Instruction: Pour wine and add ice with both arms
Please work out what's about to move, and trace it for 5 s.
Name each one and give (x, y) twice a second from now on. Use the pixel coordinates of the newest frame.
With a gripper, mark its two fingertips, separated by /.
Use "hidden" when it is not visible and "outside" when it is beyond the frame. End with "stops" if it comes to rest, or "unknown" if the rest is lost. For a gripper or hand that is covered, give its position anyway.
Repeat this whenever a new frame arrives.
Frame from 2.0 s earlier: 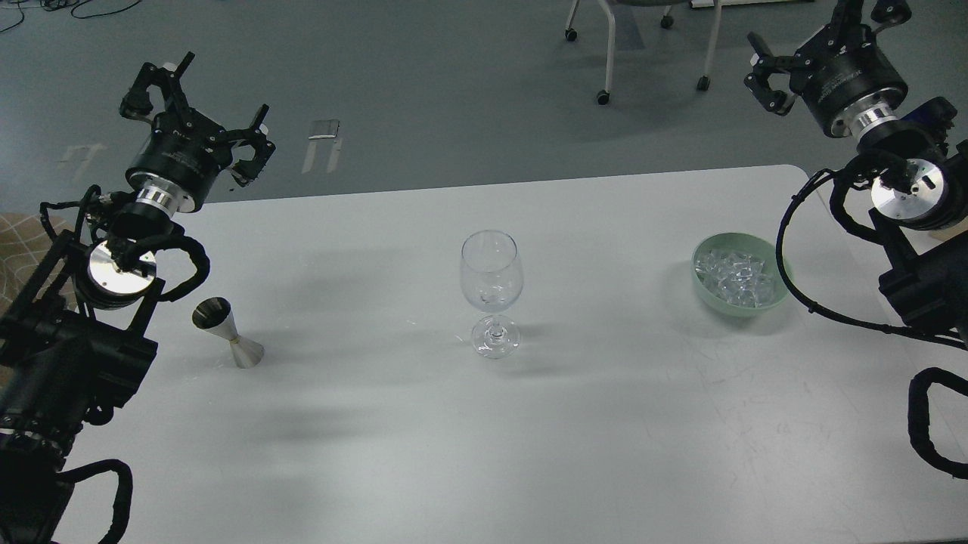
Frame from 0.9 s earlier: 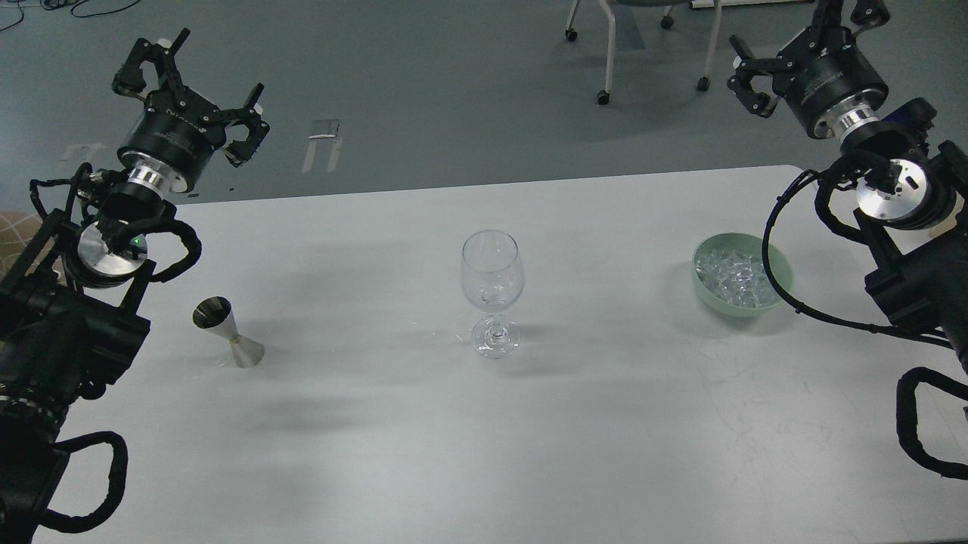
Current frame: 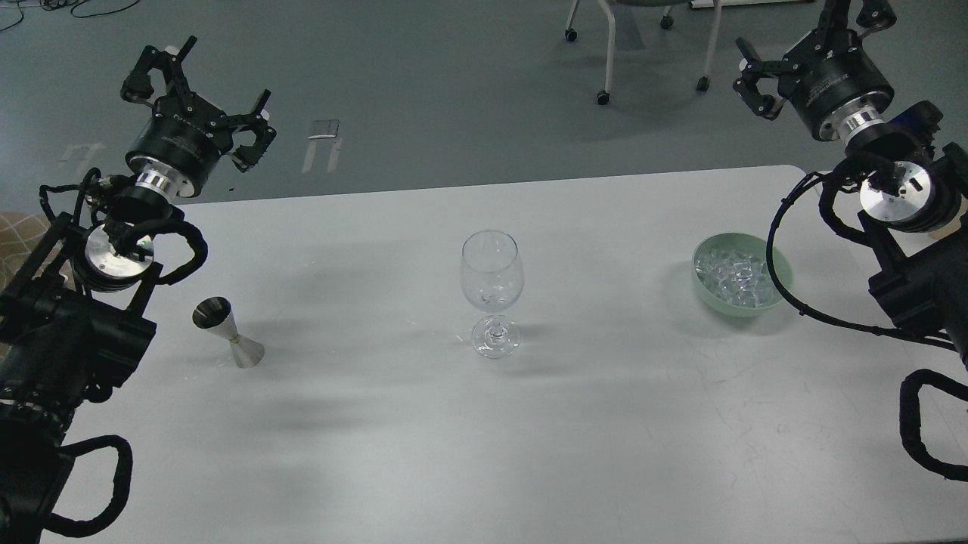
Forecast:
robot's left gripper: (191, 39)/(261, 89) (168, 24)/(245, 76) (112, 100)/(199, 149) (77, 243)/(168, 278) (155, 329)/(233, 352) (179, 340)/(243, 353) (185, 347)/(238, 354) (186, 331)/(237, 339) (189, 322)/(242, 329) (202, 315)/(243, 320) (216, 309)/(240, 312)
robot's right gripper: outside/(745, 39) outside/(745, 44) outside/(751, 54) (819, 11)/(752, 72) (837, 30)/(770, 90) (840, 41)/(775, 100) (842, 41)/(777, 100) (845, 42)/(780, 101) stops

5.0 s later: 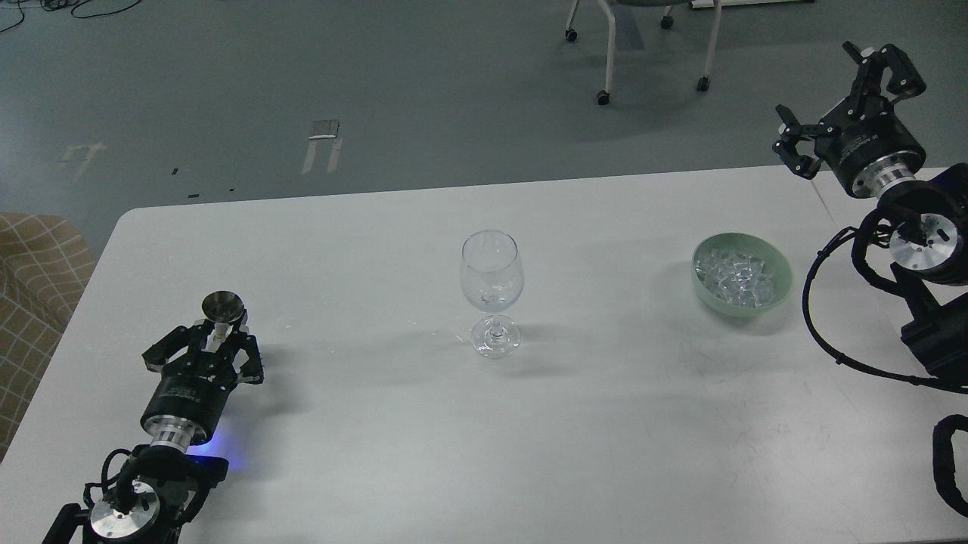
steel jigger: (225, 323) (222, 307) (216, 266) (261, 248) (322, 212) (359, 197) (402, 192) (423, 206) (439, 218) stops
robot's left gripper: (216, 309)/(239, 312) (220, 295)/(234, 297) (226, 259)/(226, 259) (263, 251)/(263, 251) (351, 194)/(351, 194) (386, 195)/(386, 195) (412, 187)/(412, 187) (432, 196)/(432, 196) (450, 210)/(450, 210) (445, 216)/(445, 216) (447, 209)/(447, 209)
robot's right gripper: (849, 48)/(785, 106) (850, 49)/(786, 107) (859, 49)/(794, 108) (867, 53)/(801, 111) (869, 51)/(803, 109) stops

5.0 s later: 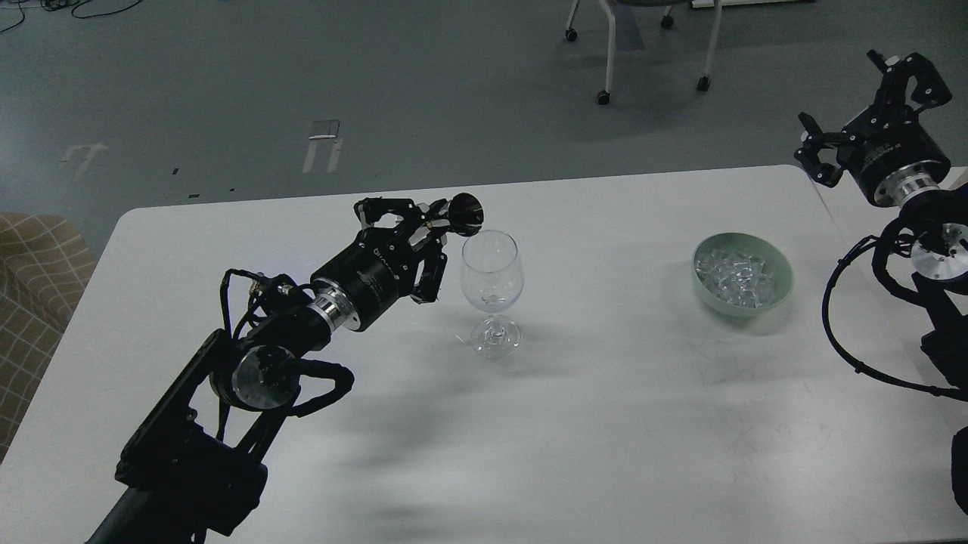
steel jigger: (443, 221) (464, 230) (455, 219) (457, 221) (455, 212) (451, 209) (465, 210) (463, 207) (461, 201) (377, 119) (242, 131)
robot's left gripper: (447, 209)/(447, 209) (467, 215)/(467, 215) (457, 204)/(457, 204) (460, 203)/(460, 203) (460, 194)/(460, 194) (455, 192)/(455, 192) (470, 192)/(470, 192) (469, 191)/(469, 191) (468, 184)/(468, 184) (386, 102)/(386, 102) (229, 95)/(229, 95)
robot's right gripper: (874, 56)/(808, 114) (878, 54)/(811, 112) (877, 53)/(811, 111) (882, 53)/(815, 111) (883, 54)/(816, 112) (886, 55)/(818, 112) (893, 57)/(825, 115) (902, 55)/(832, 113) (906, 53)/(836, 111) (931, 44)/(859, 104) (966, 39)/(889, 100)

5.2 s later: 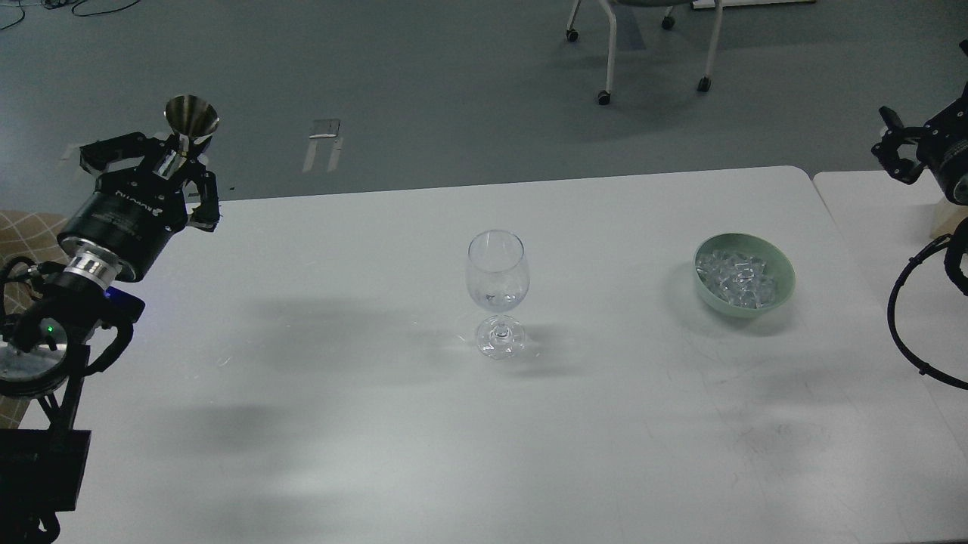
steel jigger: (185, 136) (170, 216) (161, 278) (185, 282) (207, 283) (223, 284) (227, 282) (230, 283) (237, 295) stops
robot's left gripper: (193, 132)/(193, 132) (168, 232)/(168, 232) (172, 280)/(172, 280) (201, 290)/(201, 290) (214, 283)/(214, 283) (228, 286)/(228, 286) (230, 286)/(238, 286) (223, 280)/(244, 280) (218, 281)/(251, 281) (201, 283)/(263, 282) (189, 236)/(261, 241)

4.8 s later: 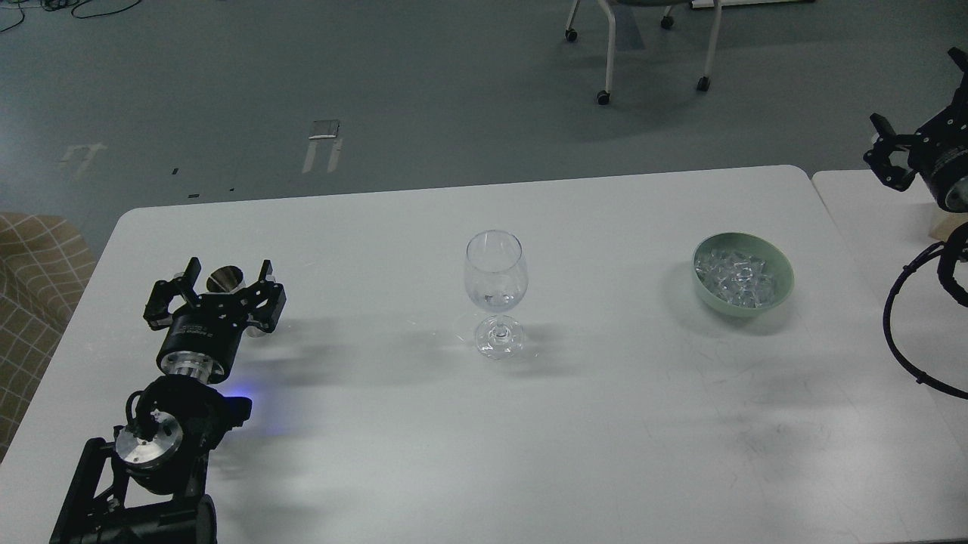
robot's left gripper: (195, 260)/(264, 262) (145, 182)/(225, 196) (105, 52)/(191, 91) (60, 22)/(153, 67) outside/(120, 6) outside/(127, 38) outside/(130, 37) (33, 0)/(137, 53) (32, 15)/(136, 64) stops
robot's right gripper: (956, 55)/(882, 115) (954, 49)/(880, 110) (941, 48)/(868, 110) (928, 40)/(861, 106) (866, 13)/(836, 85) (786, 38)/(825, 70) (735, 162)/(792, 144) (741, 251)/(786, 235) (722, 268)/(756, 257) (735, 289)/(769, 277) (733, 277)/(767, 265)

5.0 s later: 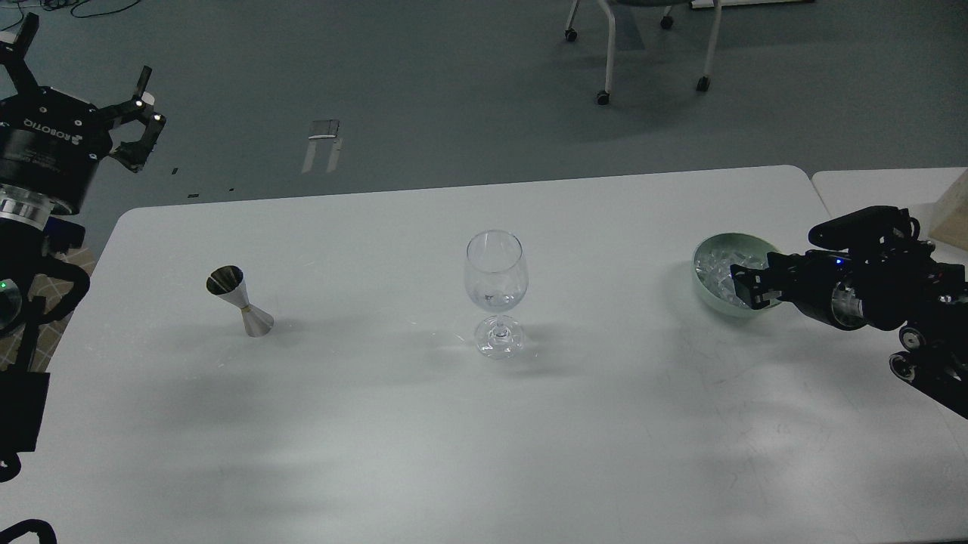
clear ice cube: (737, 277) (737, 277) (737, 277) (736, 276) (730, 260) (690, 168) (587, 141) (544, 178) (502, 216) (484, 233) (486, 237)
robot's right gripper: (733, 276)/(767, 265) (721, 276)/(754, 265) (721, 278)/(741, 271) (738, 277)/(738, 277) (742, 262)/(742, 262) (737, 149)/(737, 149) (567, 132)/(567, 132) (506, 165)/(507, 165) (476, 217)/(477, 216) (475, 222)/(481, 219) (473, 228)/(490, 217)

